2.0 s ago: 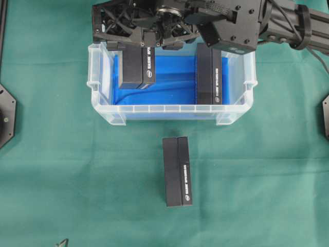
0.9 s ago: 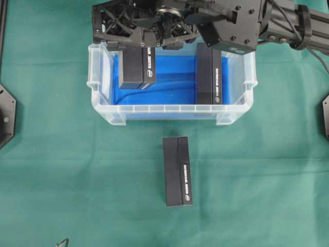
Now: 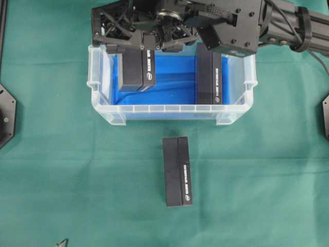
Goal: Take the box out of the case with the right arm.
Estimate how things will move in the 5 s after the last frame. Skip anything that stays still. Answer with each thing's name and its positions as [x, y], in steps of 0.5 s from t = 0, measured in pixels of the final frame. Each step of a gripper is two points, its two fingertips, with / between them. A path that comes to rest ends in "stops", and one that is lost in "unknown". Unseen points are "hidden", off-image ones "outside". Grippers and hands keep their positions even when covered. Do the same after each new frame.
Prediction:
black RealSense box: [136, 56] [132, 74] [132, 141] [134, 165] [136, 180] [136, 186] [135, 177] [135, 175] [131, 173] [136, 172] [134, 172]
black robot gripper: [117, 50]/[155, 50] [113, 72]/[152, 72] [110, 140]/[153, 140] [111, 166]/[157, 165] [117, 181]/[155, 179] [119, 186]/[152, 185] [120, 175]/[149, 174] [121, 173]/[149, 172] [116, 173]/[146, 172] [115, 171]/[155, 170] [112, 158]/[164, 157]

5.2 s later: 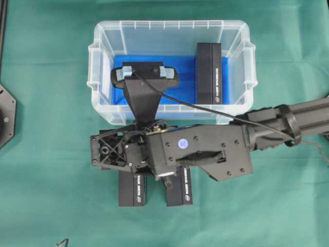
black robot gripper: [110, 153]/[168, 151] [125, 156]/[181, 155] [177, 161]/[231, 160] [247, 156]/[295, 158] [290, 141]/[328, 144] [285, 102]/[328, 102] [284, 67]/[327, 65] [284, 68]/[327, 66] [276, 68]/[319, 66] [240, 65]/[285, 63] [202, 62]/[249, 60]

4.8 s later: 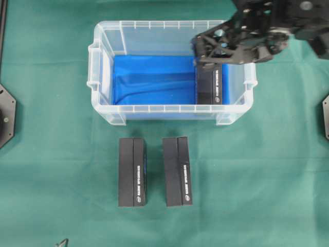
black robot gripper: [205, 62]/[252, 60] [198, 63]/[245, 61] [196, 64]/[243, 62] [196, 64]/[243, 62] [195, 64]/[242, 62] [194, 66]/[240, 65] [193, 69]/[237, 68] [191, 73]/[232, 72] [189, 77]/[229, 75] [191, 76]/[228, 75] [198, 74]/[225, 73]

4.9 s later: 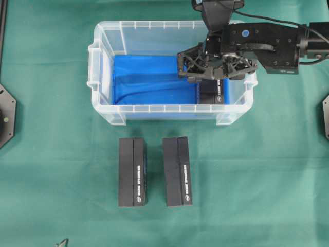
black RealSense box: [211, 74] [211, 74] [210, 72] [212, 64] [214, 61] [216, 62] [218, 66] [220, 70] [226, 107] [236, 154] [237, 177]
black robot gripper: [198, 74]/[225, 73] [198, 74]/[225, 73] [196, 68]/[225, 67] [197, 56]/[230, 55] [199, 51]/[233, 50] [200, 54]/[235, 53] [201, 60]/[237, 59] [202, 66]/[239, 65] [207, 105]/[247, 104] [215, 155]/[257, 154] [217, 179]/[258, 177]

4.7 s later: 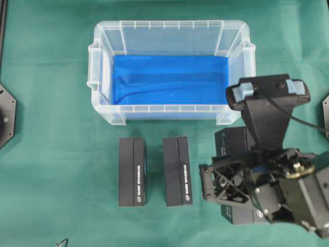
black RealSense box: [241, 175] [235, 178] [229, 181] [224, 181] [223, 180] stops
black robot gripper: [218, 177]/[263, 175] [215, 180]/[255, 178] [212, 182]/[247, 180] [208, 180]/[240, 179] [206, 180]/[240, 179] [203, 179]/[243, 178] [206, 175]/[250, 174] [217, 167]/[267, 167] [255, 159]/[302, 161] [290, 145]/[328, 148] [285, 105]/[328, 105]

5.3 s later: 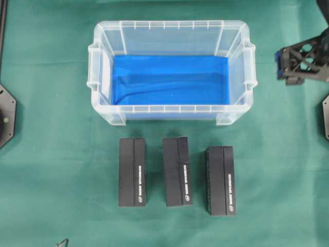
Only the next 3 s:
black robot gripper: [287, 76]/[328, 75] [291, 62]/[328, 61] stops

